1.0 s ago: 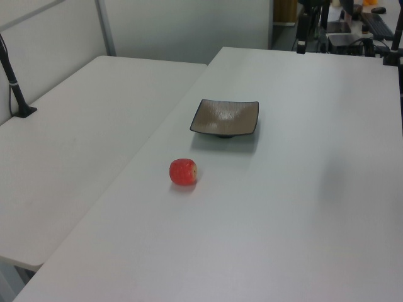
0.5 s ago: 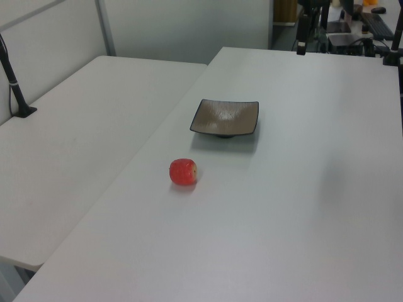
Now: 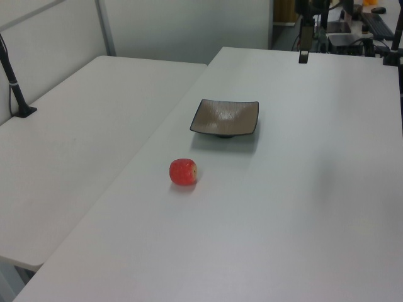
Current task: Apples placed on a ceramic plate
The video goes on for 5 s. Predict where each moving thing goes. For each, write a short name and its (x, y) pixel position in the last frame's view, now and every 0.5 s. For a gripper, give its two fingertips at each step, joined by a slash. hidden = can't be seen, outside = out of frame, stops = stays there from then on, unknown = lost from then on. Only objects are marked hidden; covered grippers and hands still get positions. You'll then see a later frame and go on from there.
red apple: (183, 172) (183, 172) (183, 172) (183, 172) (183, 172) (184, 171) (183, 170) (182, 156) (190, 121) (208, 99) (223, 89)
black robot gripper: (303, 62)/(304, 48) (265, 94)/(261, 77) (221, 119)/(221, 101) (183, 137)/(188, 118) (174, 159)/(180, 139) (178, 174)/(183, 153) (179, 179)/(183, 159) (178, 163)/(182, 148) (185, 125)/(189, 113) (203, 101)/(206, 92) (219, 92)/(222, 83)

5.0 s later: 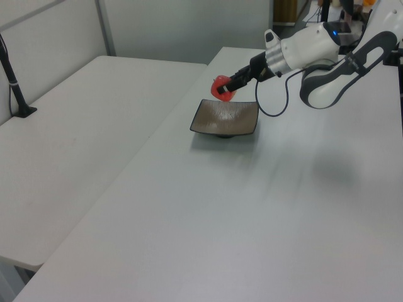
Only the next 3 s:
red apple: (224, 88) (229, 104) (225, 110) (223, 115) (222, 119) stops
black robot gripper: (220, 91)/(223, 83) (226, 107)/(229, 99) (221, 113)/(225, 103) (219, 116)/(224, 105) (218, 113)/(226, 99) (221, 97)/(229, 82) (238, 88)/(254, 75)

